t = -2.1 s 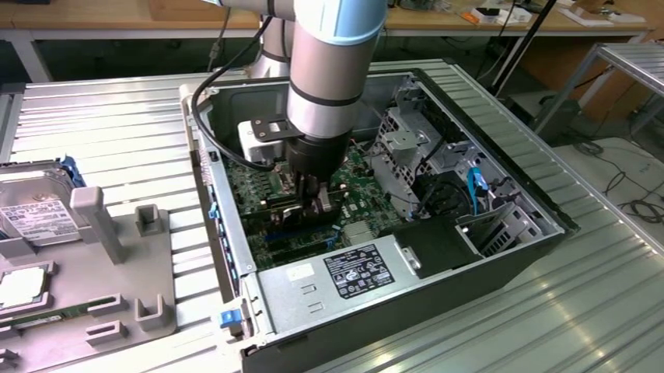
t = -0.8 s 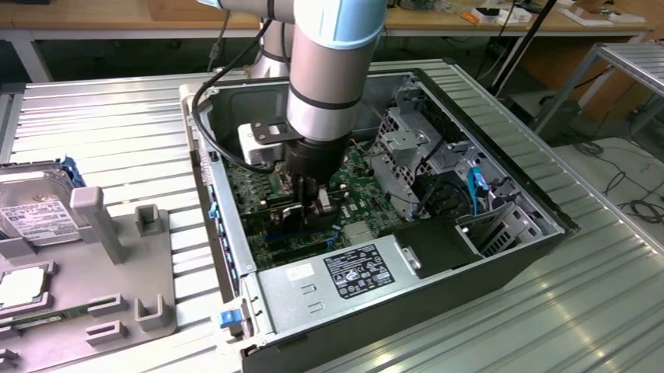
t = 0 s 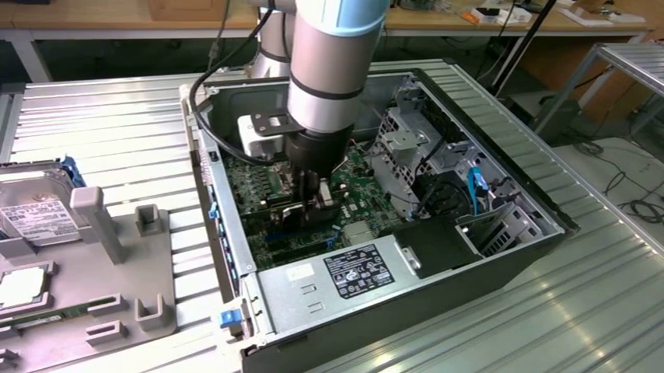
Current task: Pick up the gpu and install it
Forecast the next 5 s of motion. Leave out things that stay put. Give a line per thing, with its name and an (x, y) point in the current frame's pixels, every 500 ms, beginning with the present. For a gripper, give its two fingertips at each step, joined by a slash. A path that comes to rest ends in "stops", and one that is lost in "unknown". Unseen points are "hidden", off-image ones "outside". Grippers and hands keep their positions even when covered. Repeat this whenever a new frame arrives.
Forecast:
gripper: (299, 200)/(308, 223) (301, 188)/(310, 211) (303, 194)/(308, 205) (305, 199)/(305, 199) (305, 199)/(305, 199) (305, 199)/(305, 199) (305, 199)/(305, 199) (296, 202)/(296, 202) (286, 209)/(286, 209) (285, 209)/(285, 209) (277, 206)/(277, 206)

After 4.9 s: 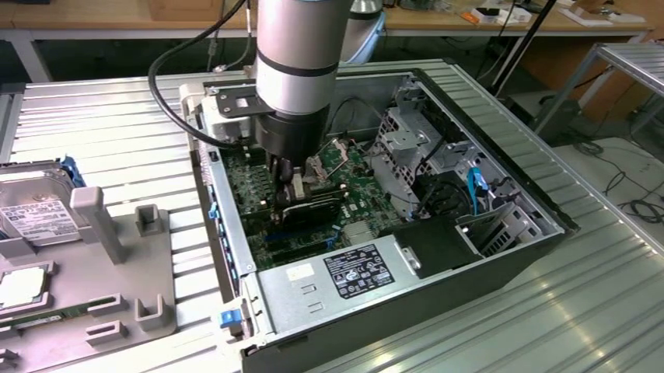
gripper: (279, 206)/(279, 206) (268, 206)/(268, 207) (259, 206)/(259, 207) (251, 204)/(251, 205) (243, 202)/(243, 202) (242, 202)/(242, 203) (239, 202)/(239, 203) (240, 203)/(240, 203) (239, 204)/(239, 205) (240, 206)/(240, 206) (244, 208)/(244, 208)

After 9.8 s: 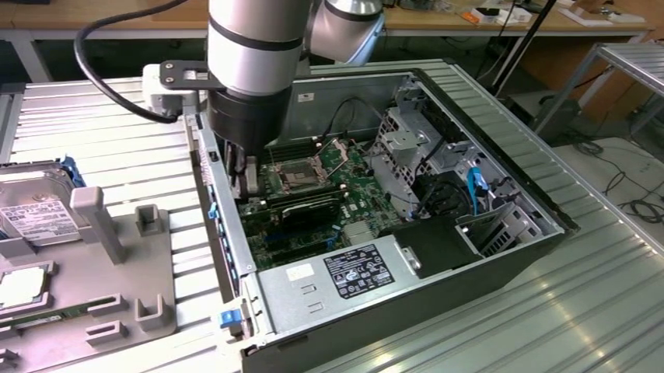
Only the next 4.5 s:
gripper: (236, 199)/(236, 199) (258, 194)/(258, 195) (272, 194)/(272, 194) (281, 196)/(281, 196) (286, 197)/(286, 197) (291, 197)/(291, 198) (295, 198)/(295, 198) (294, 204)/(294, 204) stops

